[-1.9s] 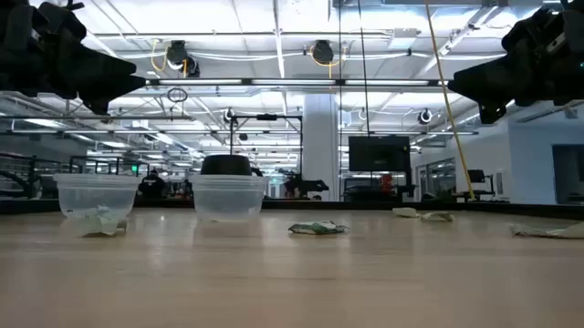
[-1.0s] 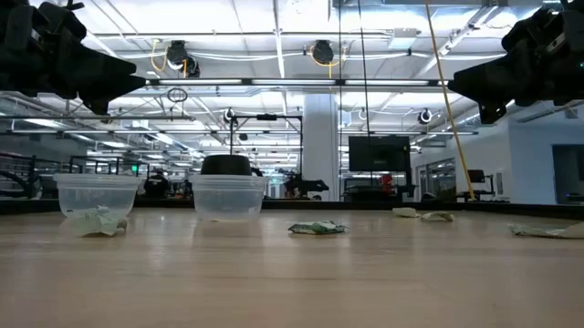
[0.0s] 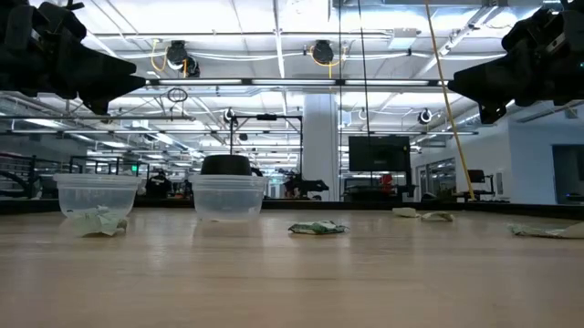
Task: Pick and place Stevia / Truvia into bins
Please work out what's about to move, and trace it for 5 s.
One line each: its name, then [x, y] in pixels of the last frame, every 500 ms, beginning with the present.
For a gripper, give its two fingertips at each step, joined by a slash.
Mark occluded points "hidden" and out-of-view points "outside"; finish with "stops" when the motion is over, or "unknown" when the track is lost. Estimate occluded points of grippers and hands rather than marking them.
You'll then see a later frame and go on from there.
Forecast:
robot's left gripper: [144, 81]/[135, 69] [144, 81]/[135, 69] [144, 81]/[135, 69] [144, 81]/[134, 69] [144, 81]/[135, 69] [144, 81]/[135, 69] [144, 80]/[135, 68] [144, 72]/[135, 54] [146, 80]/[140, 60] [146, 100]/[149, 89] [147, 101]/[152, 89]
robot's right gripper: [459, 89]/[454, 95] [459, 89]/[454, 95] [459, 89]/[454, 95] [459, 89]/[454, 95] [459, 89]/[454, 95] [459, 89]/[454, 95] [457, 77]/[453, 84] [459, 41]/[454, 49] [450, 55]/[449, 59] [444, 78]/[444, 81] [428, 151]/[429, 151]

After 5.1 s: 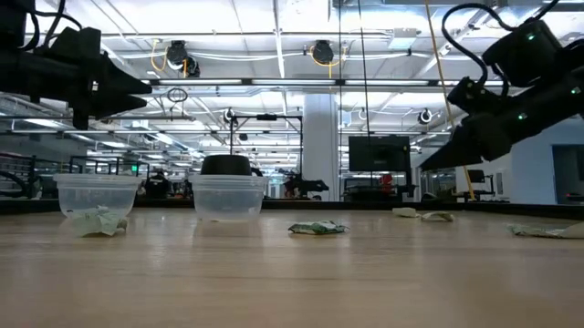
pale sweetener packet: [406, 212] [406, 212] [406, 212] [405, 212] [365, 157] [276, 116] [228, 161] [233, 178] [235, 191] [239, 196] [243, 200]
robot's left gripper: [147, 101]/[152, 89] [145, 102]/[151, 90] [145, 102]/[151, 91] [145, 103]/[151, 91] [145, 103]/[151, 91] [145, 102]/[151, 90] [146, 103]/[151, 90] [146, 108]/[151, 95] [146, 108]/[151, 95] [151, 100]/[151, 85] [156, 66]/[152, 47]
robot's right gripper: [424, 156]/[424, 156] [411, 182]/[414, 181] [408, 198]/[411, 197] [412, 203]/[413, 202] [388, 165]/[388, 165] [295, 118]/[295, 118] [248, 149]/[248, 149] [252, 163]/[252, 163] [253, 165]/[254, 165] [249, 137]/[251, 137] [299, 101]/[297, 103]

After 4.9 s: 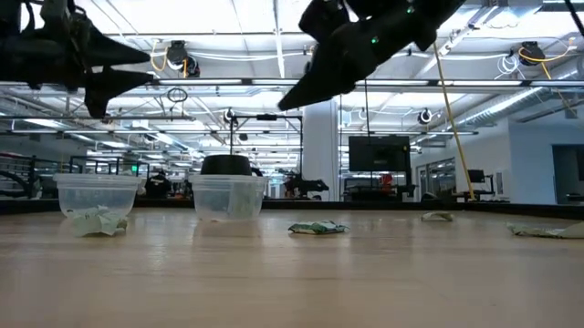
green and white sweetener packet: [89, 214] [89, 214] [89, 214] [89, 214] [89, 214] [91, 214] [105, 215] [112, 216] [111, 216] [116, 209] [136, 175]
robot's left gripper: [153, 74]/[149, 56] [181, 63]/[178, 51] [117, 134]/[119, 118] [53, 171]/[68, 165] [32, 202]/[55, 200] [51, 218]/[75, 216] [64, 217]/[88, 215] [80, 213]/[104, 209] [89, 212]/[102, 210] [100, 211]/[101, 211] [149, 148]/[149, 148]
robot's right gripper: [288, 103]/[287, 105] [311, 103]/[309, 105] [329, 130]/[326, 130] [334, 137]/[330, 136] [332, 135]/[328, 135] [326, 130]/[323, 129] stops

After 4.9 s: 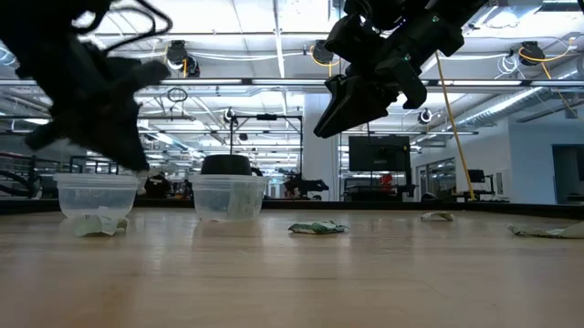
crumpled pale sweetener packet: [437, 217] [437, 217] [437, 217] [437, 217] [437, 217] [437, 217] [436, 216] [434, 214] [366, 199] [297, 184] [229, 169]
green and white sweetener packet: [143, 180] [109, 151] [97, 178] [89, 199] [89, 208] stops
robot's left gripper: [146, 169]/[147, 169] [113, 143]/[113, 143] [76, 182]/[79, 183] [77, 182]/[80, 182] [83, 175]/[89, 176] [147, 115]/[154, 115] [148, 114]/[156, 113] [148, 114]/[156, 113] [152, 109]/[160, 109] stops
robot's right gripper: [326, 130]/[322, 129] [324, 128]/[321, 127] [319, 123]/[316, 122] [319, 123]/[316, 122] [368, 160]/[366, 156] [447, 193]/[439, 191] [445, 213]/[434, 205] [437, 210]/[433, 206] [327, 140]/[327, 140] [245, 123]/[245, 123] [245, 175]/[245, 174]

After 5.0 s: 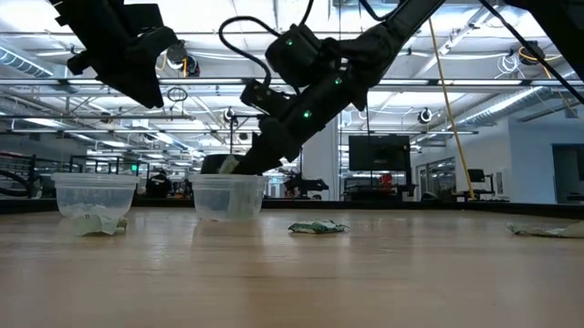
crumpled pale sweetener packet: [229, 169] [220, 207] [218, 214] stops
crumpled light green sweetener packet: [100, 226] [100, 226] [100, 226] [100, 226] [100, 226] [102, 226] [103, 227] [105, 227] [109, 193] [80, 143] [87, 198]
robot's left gripper: [154, 107]/[162, 107] [154, 107]/[162, 107] [160, 114]/[165, 110] [121, 126]/[110, 116] [127, 177]/[116, 169] [128, 200]/[119, 202] [108, 208]/[95, 208] [101, 243]/[85, 250] [115, 184]/[114, 184] [89, 137]/[89, 137] [97, 189]/[97, 189]
robot's right gripper: [245, 175]/[245, 174] [240, 166]/[241, 165] [283, 99]/[282, 101] [332, 93]/[330, 95] [339, 45]/[338, 47] [340, 51]/[340, 52] stops

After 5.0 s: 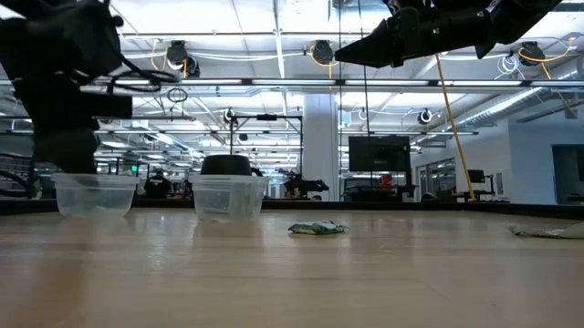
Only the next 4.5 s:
green and white sweetener packet: [90, 210] [78, 211] [96, 211] stops
crumpled light green sweetener packet: [87, 198] [90, 201] [100, 205] stops
white and green sweetener packet: hidden hidden hidden hidden hidden hidden hidden [29, 238] [65, 170] [101, 157]
clear plastic bin: [94, 196] [81, 196] [99, 195] stops
robot's left gripper: [97, 189]/[97, 189] [103, 199]/[104, 203] [145, 154]/[146, 157] [194, 92]/[192, 79] [147, 116]/[119, 97] [67, 174]/outside [5, 256]/outside [25, 261]/[20, 261] [90, 150]/[90, 150] [111, 143]/[111, 143]

